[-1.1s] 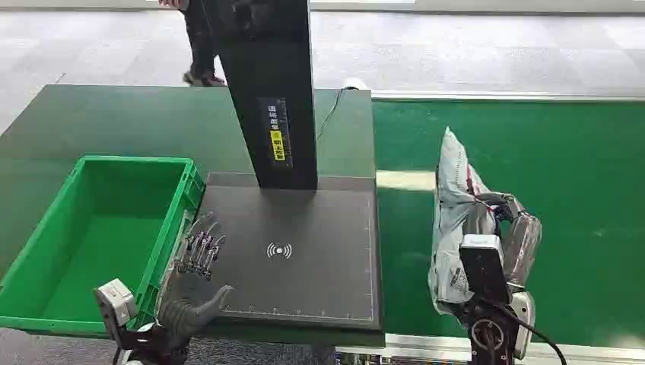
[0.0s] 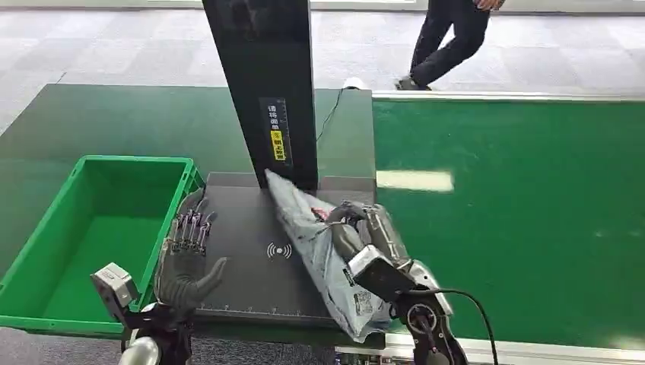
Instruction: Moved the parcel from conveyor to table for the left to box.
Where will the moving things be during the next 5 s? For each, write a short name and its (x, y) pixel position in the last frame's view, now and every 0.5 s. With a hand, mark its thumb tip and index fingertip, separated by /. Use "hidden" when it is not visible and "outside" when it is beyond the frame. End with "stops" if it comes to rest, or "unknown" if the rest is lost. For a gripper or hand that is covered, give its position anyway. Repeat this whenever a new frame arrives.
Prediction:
grey plastic mailer parcel: (333, 258) (285, 282) (290, 294) (289, 297) (286, 299) (282, 300) (286, 300) (286, 288) (246, 246) (202, 222) (155, 206)
grey plastic mailer parcel: hidden hidden (643, 213) (641, 218) (638, 221) (636, 226) (633, 232) (631, 236) (629, 240) (626, 244) (624, 248)
left robot hand: (224, 260)/(214, 214) (224, 260)/(215, 215) (233, 265)/(224, 219) (235, 266)/(228, 223) (262, 302)/(266, 248) (298, 354)/(321, 285) (306, 321)/(314, 290) (296, 281)/(300, 262) (235, 248)/(243, 225) (175, 215)/(179, 197) (138, 191)/(133, 185)
right robot hand: (335, 226)/(329, 217) (281, 262)/(274, 256) (274, 279)/(267, 236) (278, 290)/(275, 215) (294, 272)/(306, 193) (314, 249)/(342, 170) (321, 249)/(352, 170) (326, 252)/(358, 172) (332, 247)/(368, 169) (329, 247)/(363, 167) (328, 250)/(362, 170)

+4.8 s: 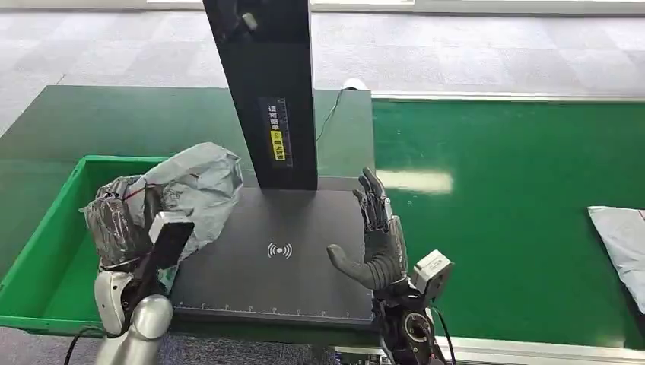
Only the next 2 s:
grey plastic mailer parcel: (171, 205) (131, 209) (111, 207) (128, 219) (131, 222)
grey plastic mailer parcel: (625, 246) (622, 251) (620, 254) (617, 258) (614, 261)
left robot hand: (153, 191)/(151, 184) (115, 192)/(107, 188) (95, 198)/(68, 184) (85, 198)/(18, 229) (135, 211)/(93, 200)
right robot hand: (330, 248)/(364, 168) (326, 253)/(360, 171) (324, 255)/(355, 171) (319, 255)/(351, 173) (329, 246)/(356, 175)

